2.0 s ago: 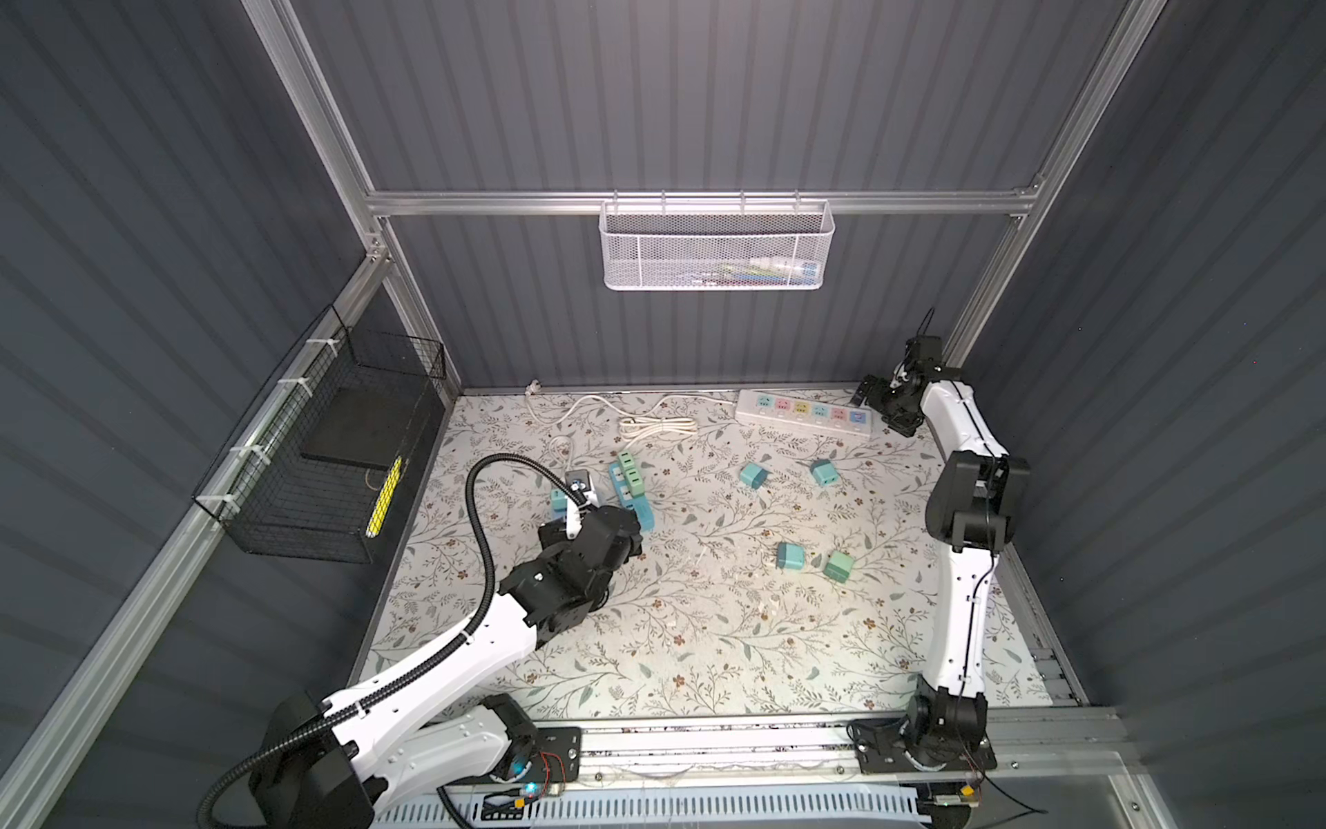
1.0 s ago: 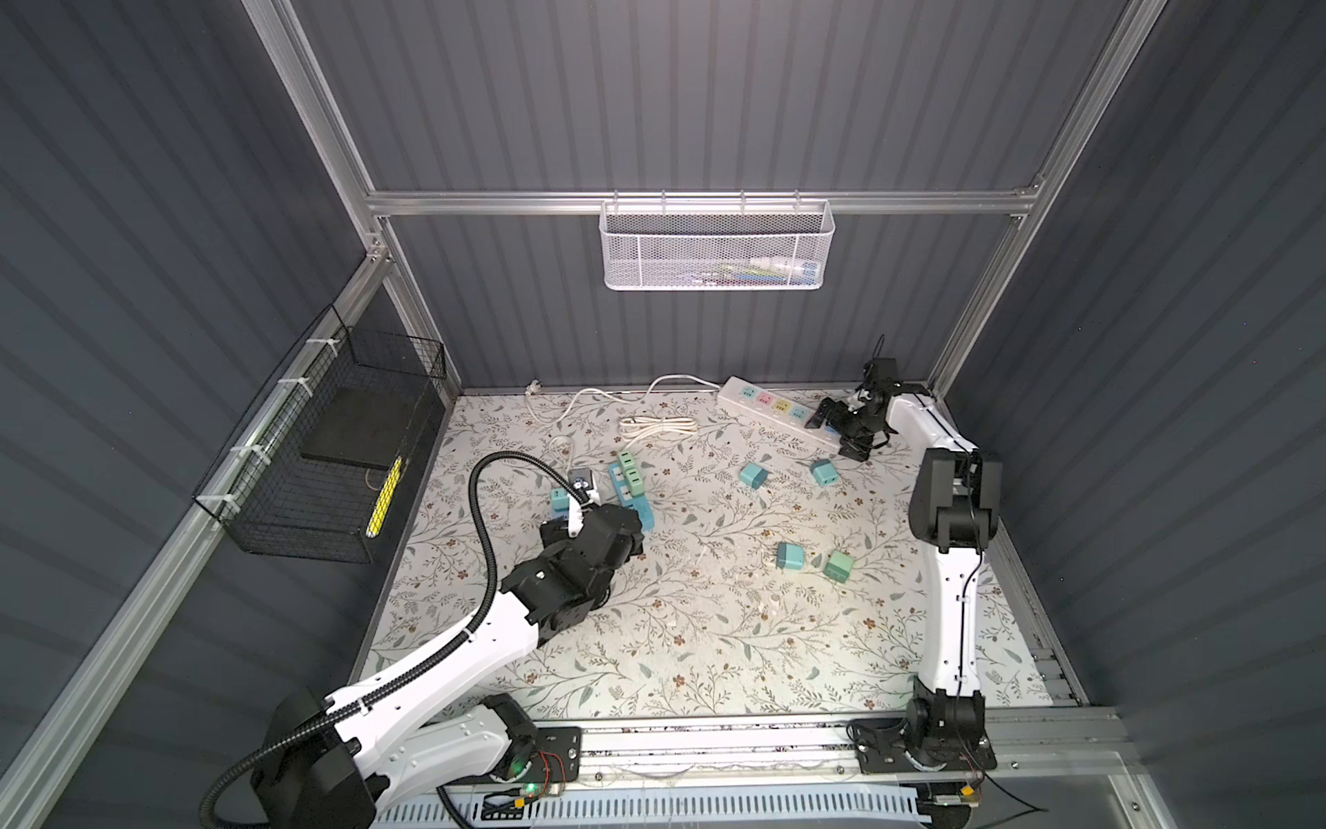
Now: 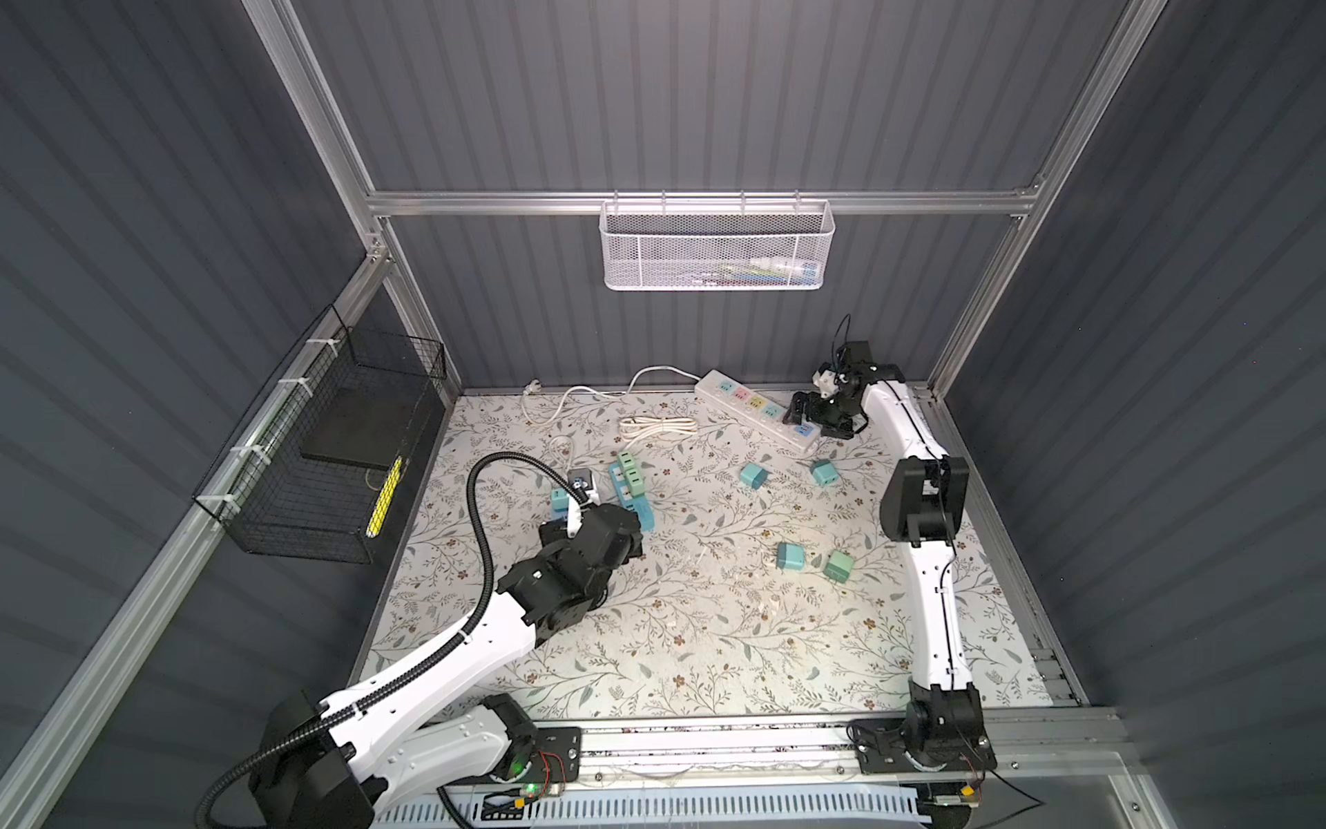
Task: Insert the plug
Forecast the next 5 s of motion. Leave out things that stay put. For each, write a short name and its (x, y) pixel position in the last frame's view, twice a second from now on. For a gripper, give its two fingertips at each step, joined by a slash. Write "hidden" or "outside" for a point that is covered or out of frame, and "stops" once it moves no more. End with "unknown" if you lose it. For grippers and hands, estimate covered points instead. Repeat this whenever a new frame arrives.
white power strip: (756, 410) (736, 413) (715, 417) (715, 417) (715, 417) (702, 428) (696, 459) (704, 516) (711, 545) stops
robot's left gripper: (566, 521)/(624, 514) (563, 522)/(621, 514) (558, 523)/(617, 514) (556, 525)/(615, 517) (549, 529)/(610, 520) (543, 530)/(604, 520) (541, 532)/(602, 521) (560, 529)/(619, 520) (591, 526)/(644, 522) (615, 495)/(670, 497) (624, 487)/(680, 492)
robot's right gripper: (781, 422)/(817, 433) (747, 445)/(782, 452) (730, 450)/(766, 453) (734, 439)/(773, 434) (724, 448)/(762, 441) (715, 471)/(746, 457) (690, 498)/(725, 487) (700, 565)/(739, 556) (700, 604)/(748, 596) (766, 493)/(808, 502) (737, 461)/(778, 470)

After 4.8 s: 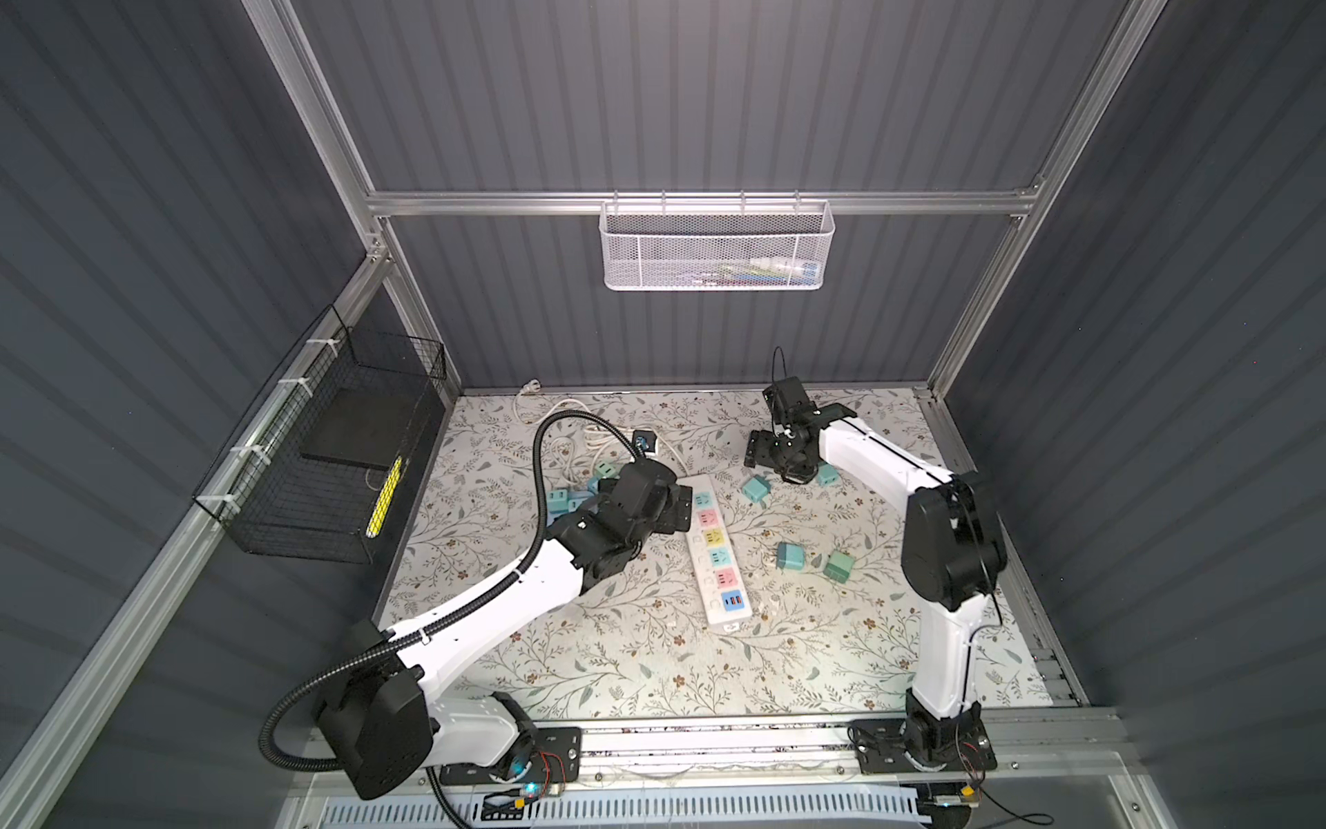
teal plug: (756, 489) (759, 490) (762, 492) (765, 493) hidden hidden hidden hidden (652, 588) stops
robot's left gripper: (628, 485)/(683, 490) (617, 491)/(673, 496) (614, 496)/(671, 501) (612, 497)/(668, 503) (607, 498)/(664, 504) (576, 511)/(634, 506) (539, 534)/(597, 517) (532, 535)/(590, 514) (532, 532)/(590, 512) (556, 523)/(614, 513) (615, 533)/(655, 545)
robot's right gripper: (748, 460)/(787, 470) (732, 481)/(771, 484) (746, 498)/(774, 499) (756, 490)/(783, 489) (754, 493)/(773, 491) (700, 513)/(719, 504) (645, 614)/(659, 597) (648, 626)/(673, 595) (664, 589)/(689, 562) (674, 512)/(719, 485) (739, 482)/(765, 482)

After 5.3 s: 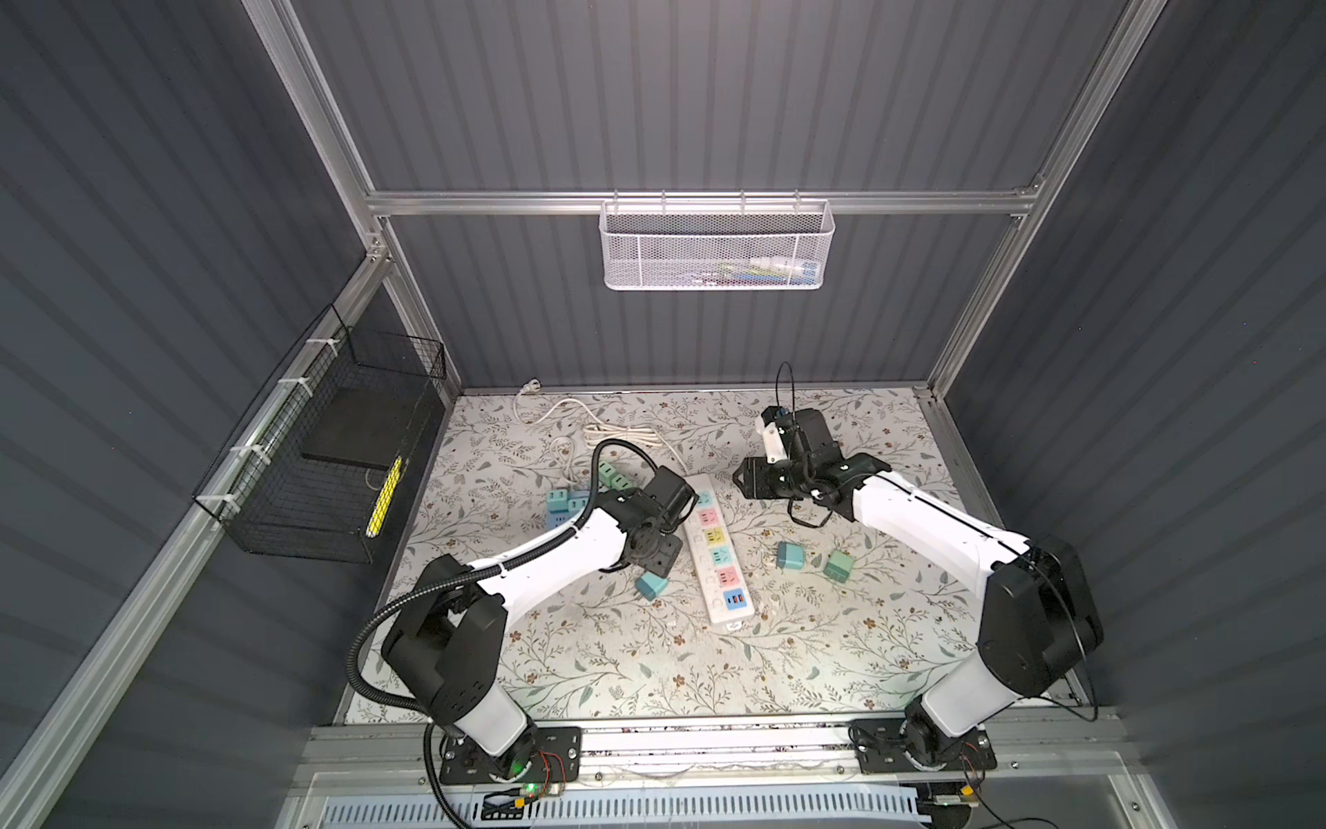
teal plug: (651, 584) (651, 584) hidden hidden hidden hidden (696, 502) (699, 500) stops
robot's left gripper: (632, 541)/(665, 558) (644, 562)/(672, 580) (641, 577)/(667, 595) (640, 586)/(662, 600) (641, 584)/(659, 595) (659, 539)/(678, 550) (683, 500)/(701, 514) (686, 498)/(704, 513) (685, 496)/(704, 513) (580, 487)/(638, 482) (545, 545)/(598, 522)
robot's right gripper: (733, 478)/(757, 478) (732, 478)/(757, 478) (732, 479)/(757, 478) (731, 480)/(756, 479) (734, 476)/(760, 475) (738, 480)/(757, 479) (714, 484)/(732, 484) (692, 496)/(705, 496) (690, 499)/(699, 499) (699, 485)/(710, 484) (696, 494)/(708, 491)

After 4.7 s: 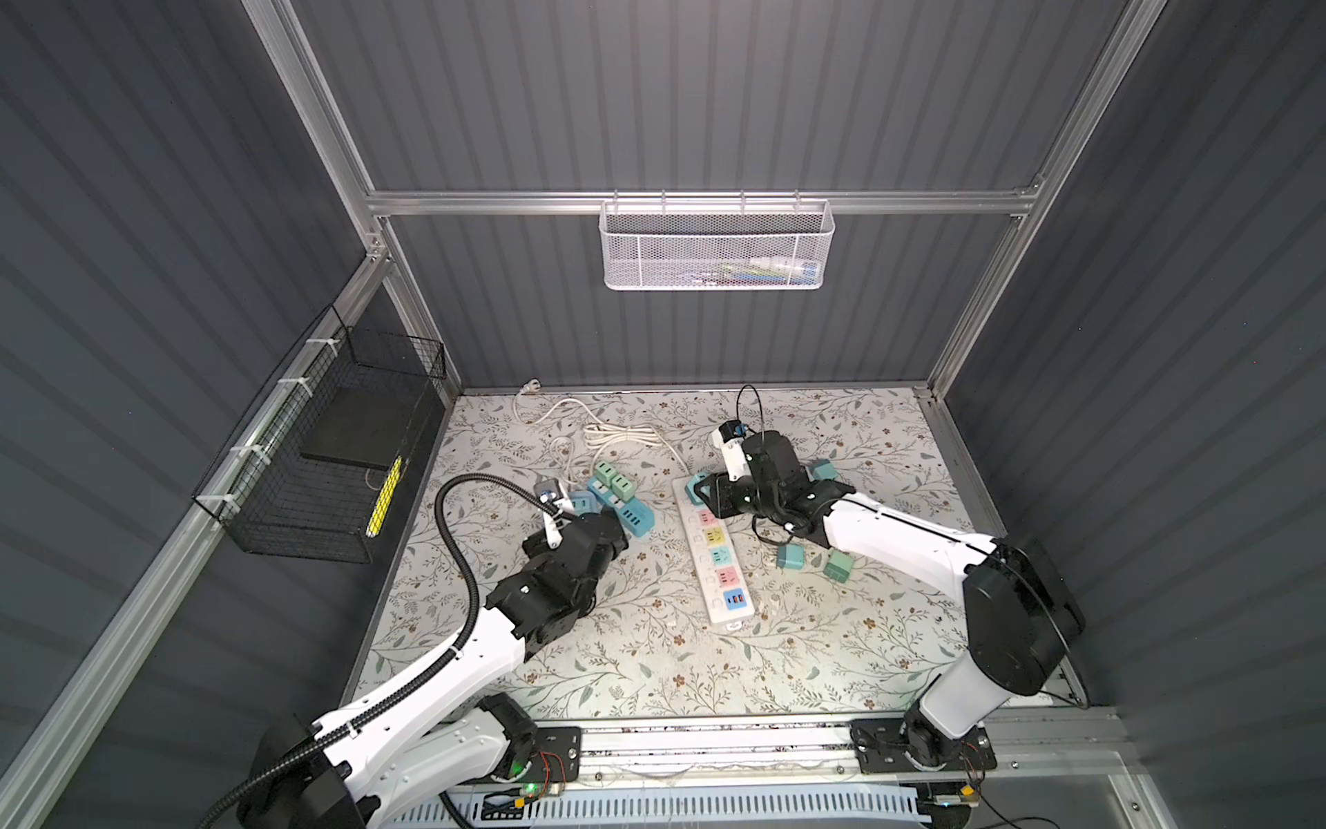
robot's right gripper: (696, 489)/(708, 487) (699, 495)/(711, 492) (698, 489)/(710, 486) (699, 490)/(712, 488) (700, 495)/(713, 492) (696, 496)/(709, 493) (695, 497)/(709, 495) (683, 500)/(715, 491) (698, 481)/(731, 475) (703, 489)/(735, 484) (764, 524)/(800, 526)

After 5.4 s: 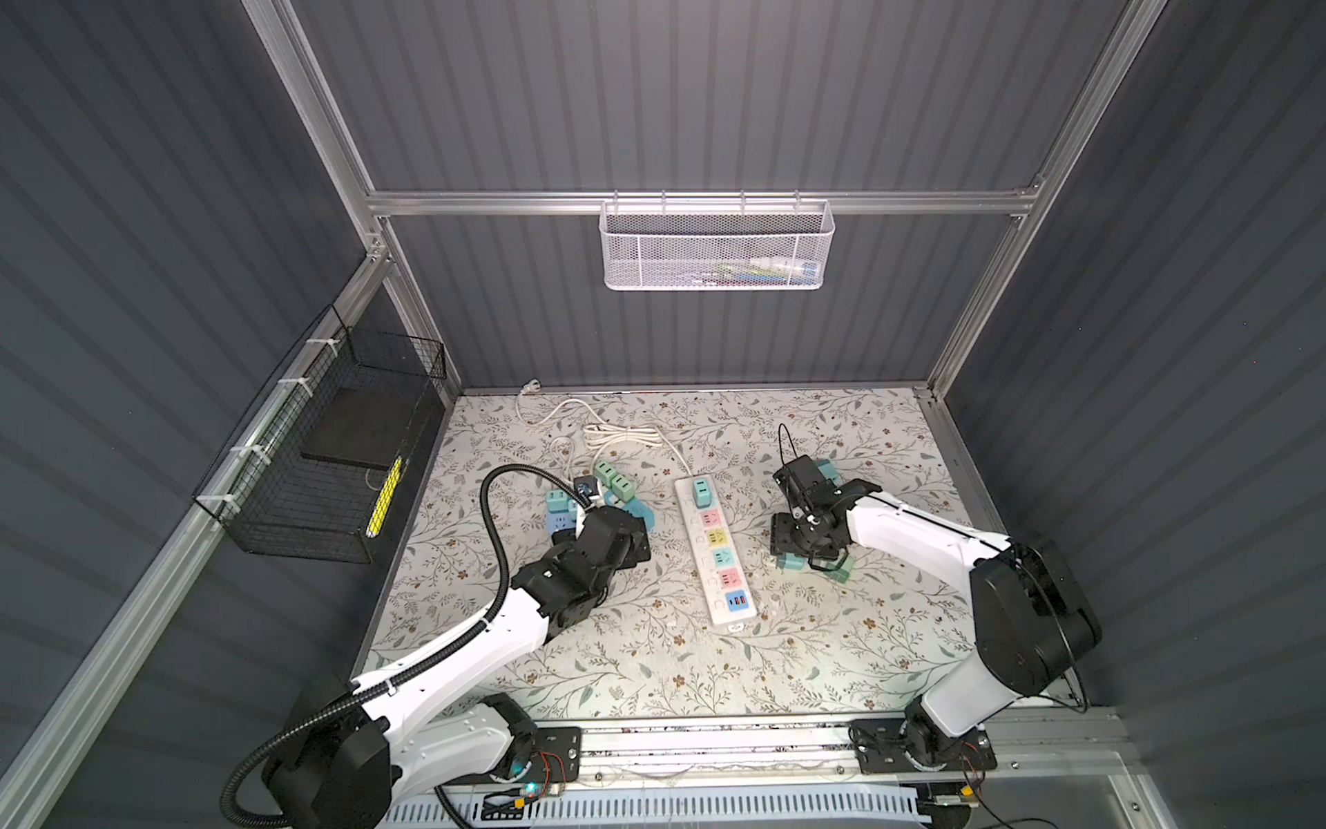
teal plug: (789, 555) hidden hidden hidden hidden hidden (669, 593) hidden hidden hidden hidden
robot's left gripper: (583, 531)/(638, 522) (586, 528)/(641, 521) (587, 525)/(641, 518) (526, 520)/(582, 499) (525, 542)/(575, 517) (550, 528)/(597, 513) (622, 534)/(660, 542) (655, 579)/(682, 606) (657, 591)/(679, 613) (659, 594)/(674, 609) (673, 534)/(691, 548)
robot's right gripper: (775, 544)/(810, 548) (778, 556)/(807, 560) (782, 556)/(805, 559) (679, 555)/(701, 544) (661, 591)/(682, 577) (655, 603)/(682, 583) (711, 527)/(749, 514) (745, 504)/(777, 507) (742, 508)/(773, 510) (742, 509)/(772, 511) (732, 501)/(755, 502)

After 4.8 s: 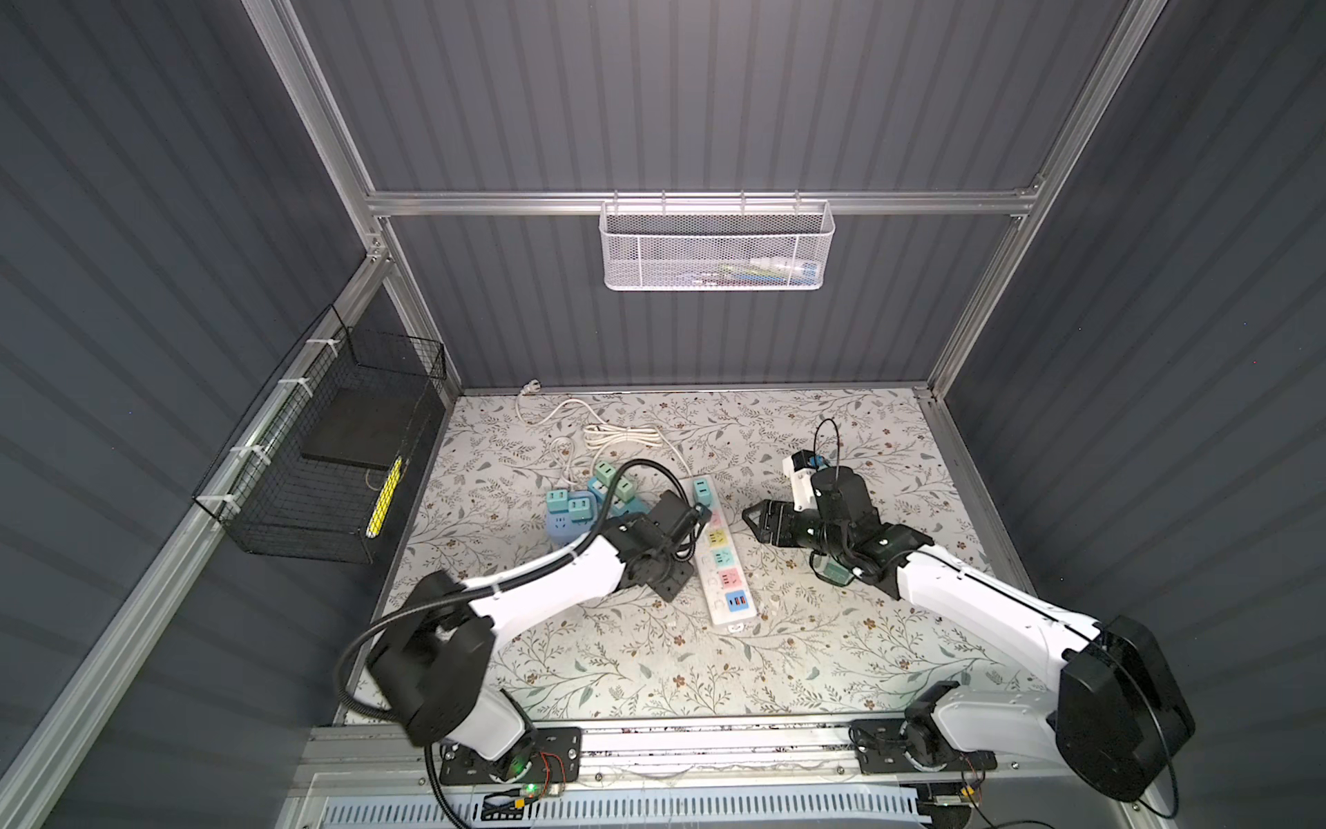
robot's left gripper: (665, 563)/(681, 578) (685, 519)/(703, 534) (690, 521)/(708, 536) (690, 524)/(708, 539) (631, 499)/(675, 513) (560, 551)/(609, 536) stops
robot's right gripper: (743, 513)/(773, 516) (711, 510)/(729, 509) (699, 522)/(715, 521) (694, 522)/(703, 521) (700, 513)/(711, 511) (714, 519)/(727, 515) (708, 506)/(721, 503) stops

